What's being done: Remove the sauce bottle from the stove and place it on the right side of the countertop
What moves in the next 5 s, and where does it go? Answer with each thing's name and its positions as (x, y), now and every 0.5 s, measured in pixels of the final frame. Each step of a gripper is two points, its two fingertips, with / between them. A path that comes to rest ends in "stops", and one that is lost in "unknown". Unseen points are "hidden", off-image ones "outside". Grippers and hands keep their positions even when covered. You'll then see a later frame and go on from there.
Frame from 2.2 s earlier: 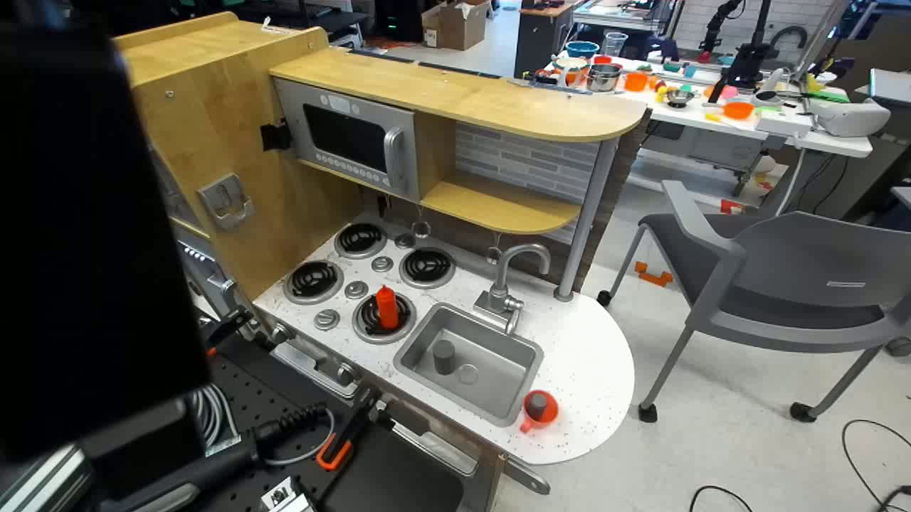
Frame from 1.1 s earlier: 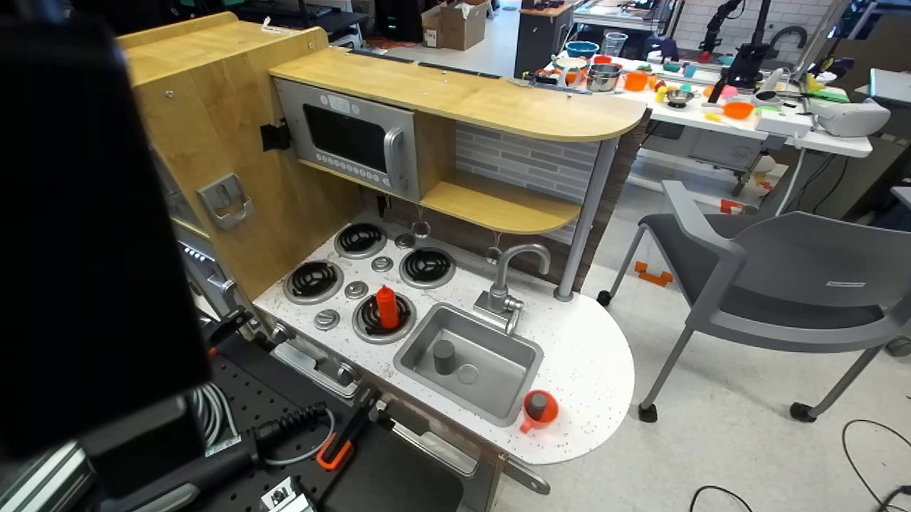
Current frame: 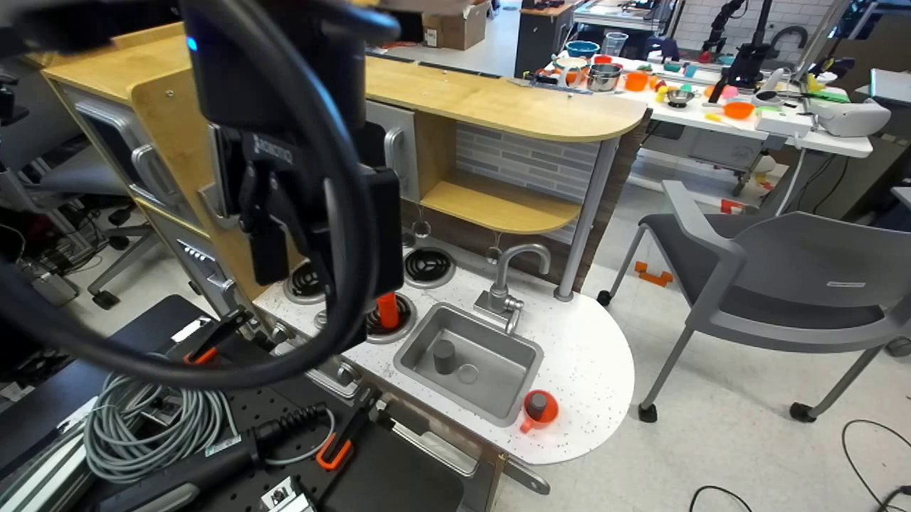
red sauce bottle: (387, 307) (387, 307) (387, 307) (387, 307) (387, 307) (387, 307) (387, 307) (387, 307) (391, 307) (401, 303) (436, 321)
gripper: (341, 344)/(273, 284) (392, 302)/(337, 272) (407, 298)/(356, 277) (400, 297)/(353, 281) (393, 288)/(348, 276) (398, 287)/(358, 277) (409, 299)/(372, 290) (414, 308)/(377, 300) (404, 313)/(381, 307) (402, 307)/(388, 304) (438, 328)/(423, 320)

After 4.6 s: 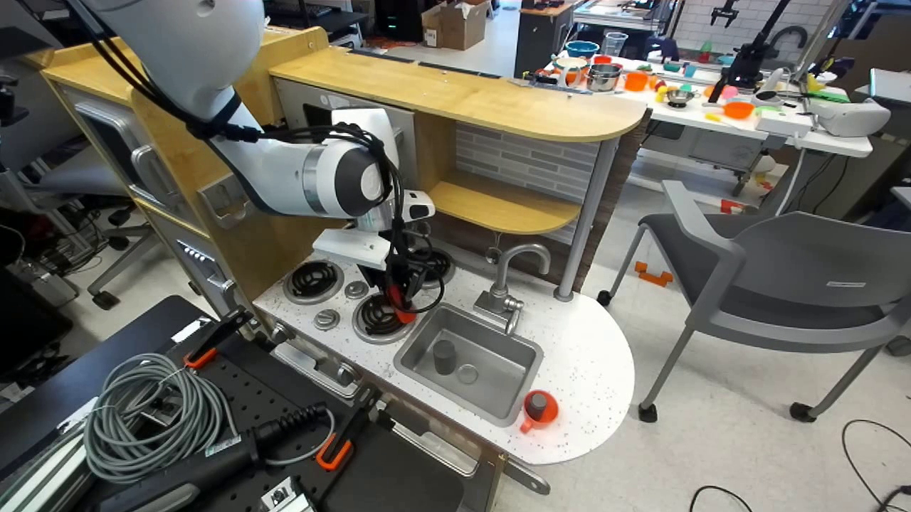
red sauce bottle: (403, 302) (444, 326) (477, 345) (507, 344) (532, 342) (543, 347) (551, 348) (556, 344) stops
gripper: (406, 307)/(391, 303) (448, 336)/(432, 327) (482, 354)/(468, 340) (503, 357)/(494, 340) (538, 345)/(534, 327) (551, 348)/(550, 332) (545, 355)/(546, 340) (553, 348)/(555, 333) (557, 355)/(559, 320) (571, 341)/(570, 303) (593, 347)/(592, 304)

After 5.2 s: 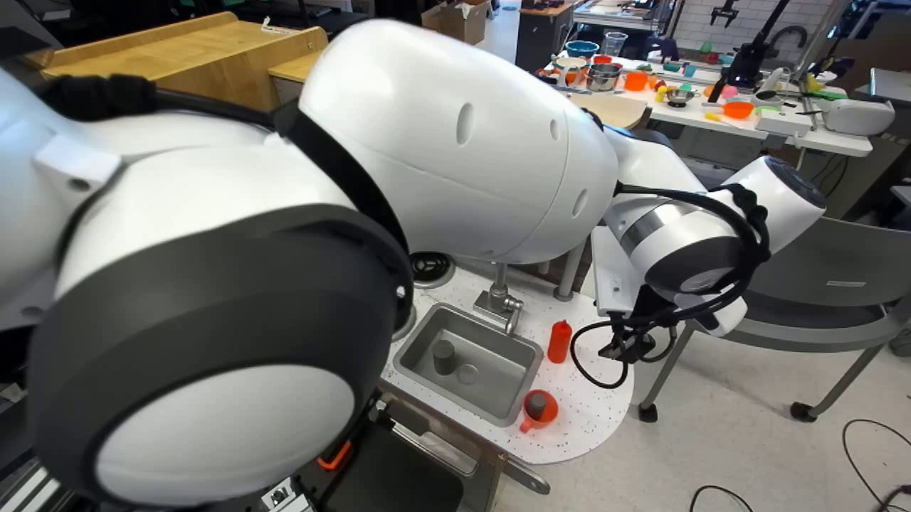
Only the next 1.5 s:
gripper: (601, 352)/(597, 306) (588, 356)/(570, 309) (562, 358)/(529, 318) (524, 366)/(478, 337)

